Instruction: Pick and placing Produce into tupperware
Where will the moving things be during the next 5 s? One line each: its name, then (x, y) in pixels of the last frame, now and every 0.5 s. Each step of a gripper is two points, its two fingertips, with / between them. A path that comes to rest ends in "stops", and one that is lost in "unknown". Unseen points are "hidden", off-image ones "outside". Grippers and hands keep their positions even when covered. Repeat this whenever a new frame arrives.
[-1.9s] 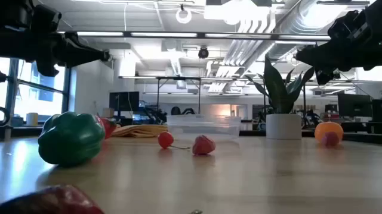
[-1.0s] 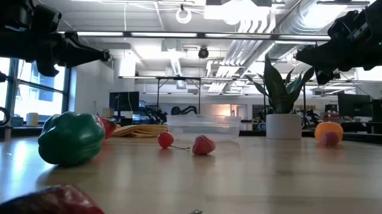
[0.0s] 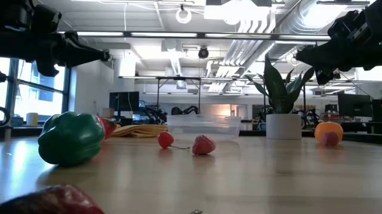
clear plastic tupperware: (204, 128) (204, 128) (204, 128) (204, 128) (204, 128) (204, 128) (204, 128) (204, 128) (195, 128) (187, 127) (187, 127)
robot's left gripper: (103, 57)/(103, 58) (103, 57)/(103, 58) (103, 52)/(103, 52) (103, 50)/(103, 51) outside (93, 2)/(93, 2) (141, 41)/(141, 41) (183, 105)/(182, 106) (194, 123)/(193, 123) (192, 124)/(191, 125) (205, 111)/(204, 111)
robot's right gripper: (297, 58)/(297, 58) (297, 58)/(297, 58) (296, 34)/(296, 34) (303, 10)/(303, 10) (309, 2)/(309, 2) (304, 1)/(304, 1) (277, 49)/(277, 49) (275, 83)/(275, 83) (276, 86)/(276, 86) stops

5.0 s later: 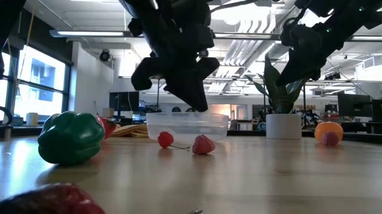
robot's left gripper: (205, 111)/(204, 111) (204, 113)/(203, 113) (199, 123)/(198, 124) (209, 133)/(208, 134) (212, 129)/(211, 130) (199, 99)/(198, 99) (171, 63)/(170, 63) (137, 48)/(136, 49) (120, 51)/(119, 51) stops
robot's right gripper: (276, 86)/(276, 86) (276, 86)/(276, 86) (276, 86)/(276, 86) (276, 86)/(276, 86) (276, 86)/(276, 86) (278, 86)/(278, 86) (278, 86)/(278, 86) (277, 86)/(277, 86) (272, 84)/(272, 84) (290, 80)/(290, 80) (338, 57)/(339, 57)

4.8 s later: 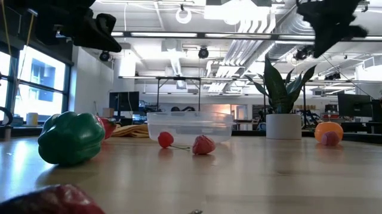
robot's right gripper: (317, 59)/(318, 59) (335, 64)/(340, 65) (330, 96)/(340, 97) (320, 104)/(332, 107) (319, 114)/(340, 115) (319, 122)/(340, 121) (316, 125)/(339, 124) (315, 126)/(343, 124) (313, 137)/(340, 132) (314, 139)/(340, 135) (321, 147)/(346, 145)

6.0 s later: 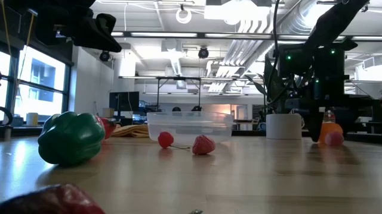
orange: (329, 133) (326, 131) (316, 123) (280, 92) (243, 60) (213, 57) (193, 96) (185, 116) (185, 122) (184, 125) (184, 126)
robot's right gripper: (316, 143)/(338, 142) (316, 143)/(336, 142) (304, 131)/(323, 134) (254, 77)/(264, 89) (232, 46)/(238, 60) (193, 63)/(201, 69) (185, 111)/(191, 110) (179, 125)/(185, 124) (179, 130)/(185, 128) stops

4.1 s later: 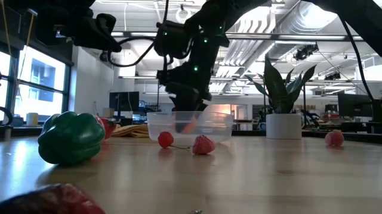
robot's right gripper: (179, 133)/(185, 131) (179, 133)/(186, 131) (178, 132)/(186, 130) (179, 120)/(188, 118) (233, 73)/(244, 73) (290, 56)/(304, 55) (314, 105)/(336, 108) (319, 128)/(343, 132) (321, 141)/(346, 142) (319, 147)/(343, 147) (324, 147)/(342, 147)

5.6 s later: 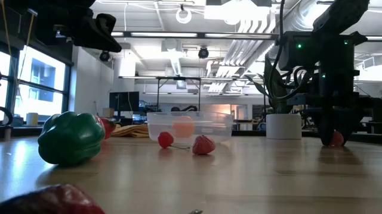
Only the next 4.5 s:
small pinkish-red fruit: (335, 139) (335, 139) (327, 128) (286, 122) (244, 117) (203, 112) (201, 125) (201, 125) (202, 131) (202, 133)
robot's right gripper: (328, 147)/(341, 147) (329, 147)/(340, 147) (316, 133)/(327, 135) (243, 63)/(248, 69) (204, 94)/(209, 96) (198, 120)/(203, 120) (197, 132)/(202, 132) (197, 132)/(202, 132) (196, 132)/(203, 131) (213, 86)/(223, 87)

